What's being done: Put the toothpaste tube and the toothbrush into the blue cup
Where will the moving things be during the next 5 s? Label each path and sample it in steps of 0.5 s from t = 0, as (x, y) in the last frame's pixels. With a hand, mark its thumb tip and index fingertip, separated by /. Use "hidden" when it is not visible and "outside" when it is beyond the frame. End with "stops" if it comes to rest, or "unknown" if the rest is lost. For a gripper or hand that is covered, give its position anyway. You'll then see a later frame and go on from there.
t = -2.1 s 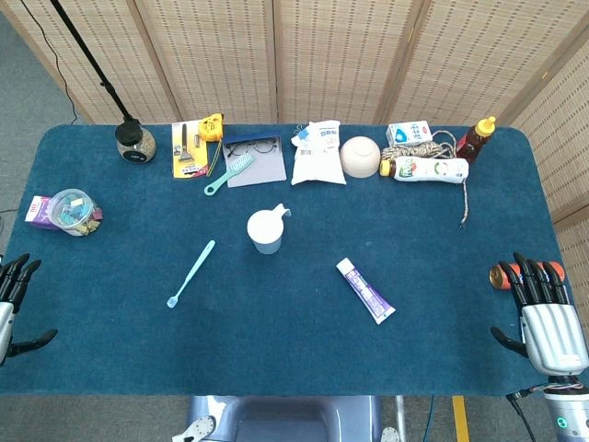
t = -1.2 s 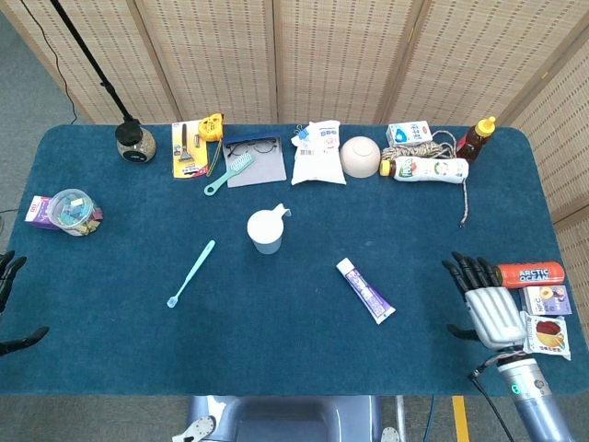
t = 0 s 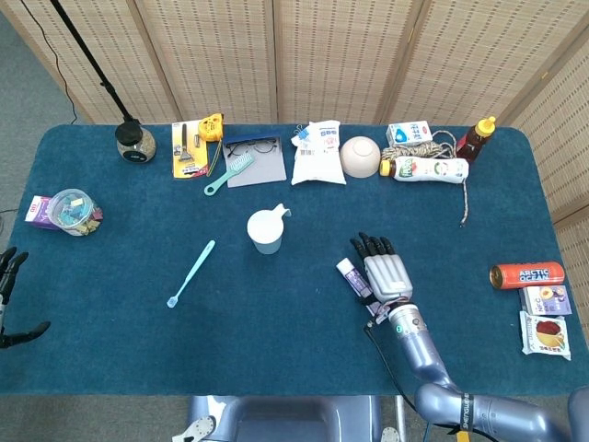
purple and white toothpaste tube: (366, 291) (366, 291) (365, 291) (361, 281) (359, 238) (313, 198) (265, 192) (262, 205) (265, 209) (264, 214) (266, 228)
right robot hand: (359, 299)/(352, 240) (357, 297)/(354, 248) (351, 290)/(353, 254) (347, 282)/(349, 253) (345, 236)/(353, 213) (304, 196)/(318, 171) (256, 193)/(269, 169) (252, 205)/(263, 183) (256, 210)/(267, 188) (254, 214)/(266, 192) (258, 231)/(267, 208)

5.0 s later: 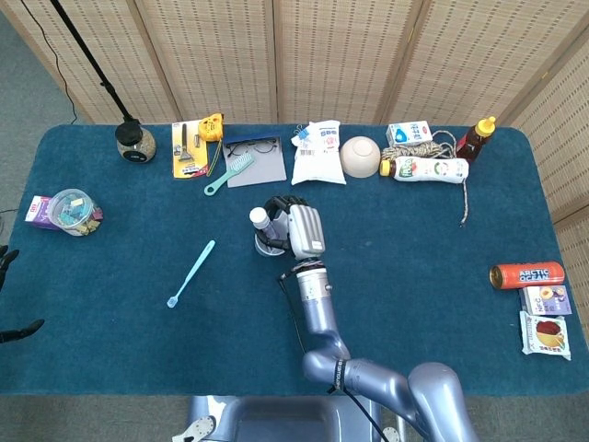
left robot hand: (43, 320)/(18, 250) (44, 321)/(19, 250) (43, 321)/(20, 251) (44, 322)/(21, 252) (47, 322)/(25, 252) (57, 321)/(44, 252) (85, 315)/(99, 253) (131, 298)/(163, 267) (169, 291)/(199, 279) (188, 293)/(213, 285) (193, 292)/(213, 285)
right robot hand: (258, 231)/(267, 208) (258, 233)/(266, 211) (258, 234)/(262, 210) (262, 229)/(258, 202) (265, 227)/(263, 186) (317, 223)/(313, 174) (442, 274)/(441, 209) (485, 307)/(495, 242) (491, 308)/(505, 243) stops

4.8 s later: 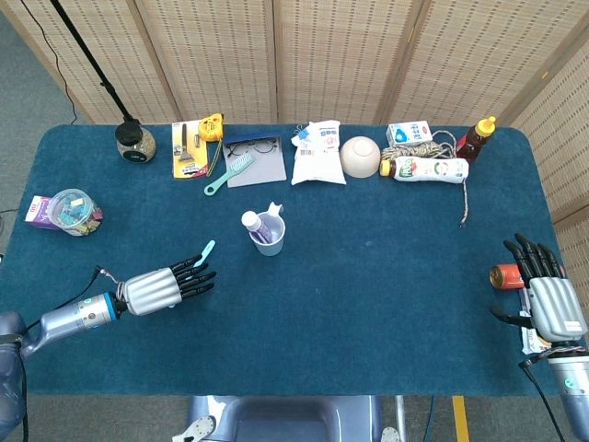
left robot hand: (191, 293)/(214, 285) (195, 290)/(213, 285) (204, 290)/(226, 284) (204, 289)/(220, 284) (206, 289)/(220, 284) (205, 289)/(219, 284) (202, 287)/(212, 281) (200, 287)/(210, 280) (200, 287)/(211, 280) (199, 287)/(211, 282) (197, 279)/(209, 273)

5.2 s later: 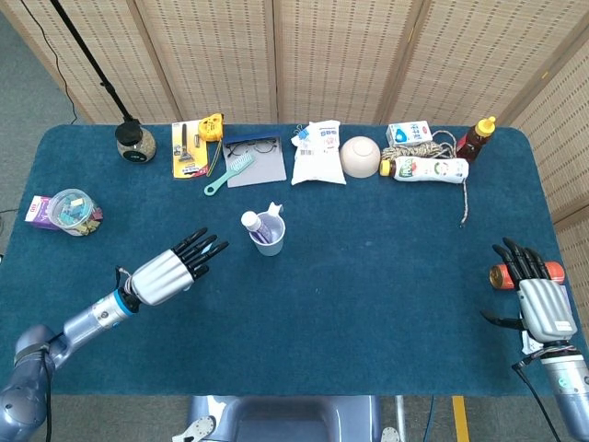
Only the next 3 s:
light blue toothbrush: (197, 265) (199, 254) (211, 250) (240, 236) (251, 232) (257, 234) (258, 238)
left robot hand: (196, 275)/(208, 269) (191, 266)/(201, 258) (207, 260)/(210, 253) (238, 242)/(243, 236) (250, 237)/(255, 231) (255, 235)/(261, 223) (246, 229)/(258, 182)

